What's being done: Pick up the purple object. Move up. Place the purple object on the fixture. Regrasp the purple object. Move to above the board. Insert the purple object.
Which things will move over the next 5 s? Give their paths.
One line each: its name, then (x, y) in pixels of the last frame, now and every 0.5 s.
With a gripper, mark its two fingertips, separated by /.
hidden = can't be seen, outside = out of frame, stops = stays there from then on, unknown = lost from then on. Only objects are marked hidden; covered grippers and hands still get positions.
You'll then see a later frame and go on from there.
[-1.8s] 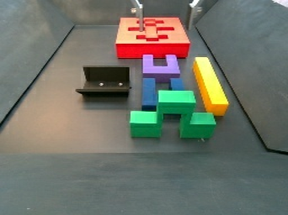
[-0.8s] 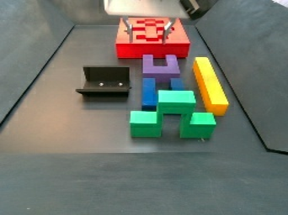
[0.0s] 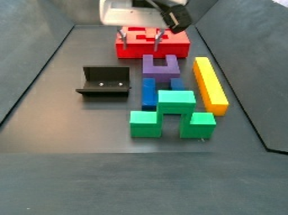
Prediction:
purple U-shaped block: (161, 69) (161, 69) (161, 69) (161, 69) (161, 69) (162, 68) (162, 69) (161, 68) (161, 67) (160, 59) (156, 48)
gripper: (125, 47)/(153, 49) (123, 55)/(150, 56) (124, 51)/(151, 52) (130, 55)/(156, 56) (131, 58)/(158, 58) (138, 62)/(155, 61) (141, 62)/(152, 62) (141, 62)/(153, 62) (141, 63)/(152, 63) (140, 48)/(153, 48) (134, 38)/(147, 39)

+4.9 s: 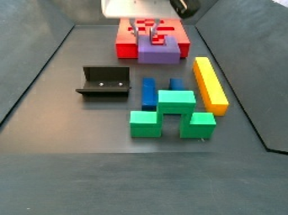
purple U-shaped block: (159, 50) (144, 40) (129, 30) (114, 18) (105, 13) (104, 18) (106, 34) (104, 51) (101, 63) (100, 67) (102, 68)
gripper: (135, 41)/(149, 42) (121, 23)/(136, 24) (108, 20)/(124, 22) (92, 2)/(110, 5) outside outside (82, 20)/(98, 20) (78, 35)/(94, 36) (80, 46)/(96, 47) (76, 51)/(91, 52) (80, 54)/(94, 54)

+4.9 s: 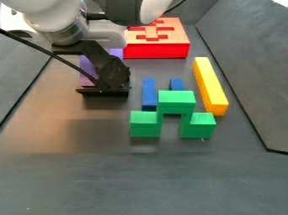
gripper: (79, 53)/(94, 53) (81, 55)/(96, 56) (82, 56)/(97, 56) (74, 56)/(107, 57) (60, 35)/(97, 40) (56, 21)/(93, 17) (62, 22)/(95, 11) (65, 18)/(97, 8) (67, 11)/(102, 8) (63, 8)/(99, 11) (65, 25)/(98, 26)

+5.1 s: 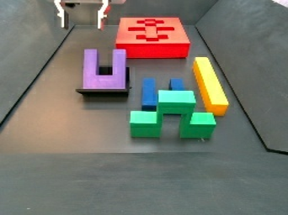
gripper: (65, 27)/(97, 29) (63, 38)/(97, 39) (68, 51)/(101, 52) (71, 57)/(104, 58) (81, 57)/(96, 57) (82, 57)/(96, 57) (83, 56)/(98, 57) (75, 33)/(91, 34) outside outside outside

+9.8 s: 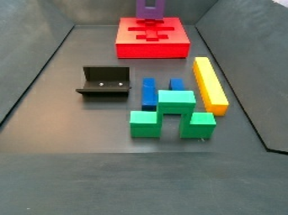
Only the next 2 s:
purple U-shaped block: (150, 6) (150, 9) (151, 11) (151, 15) (150, 19)
gripper: outside outside outside (135, 3)/(145, 3) (134, 11)/(144, 11)

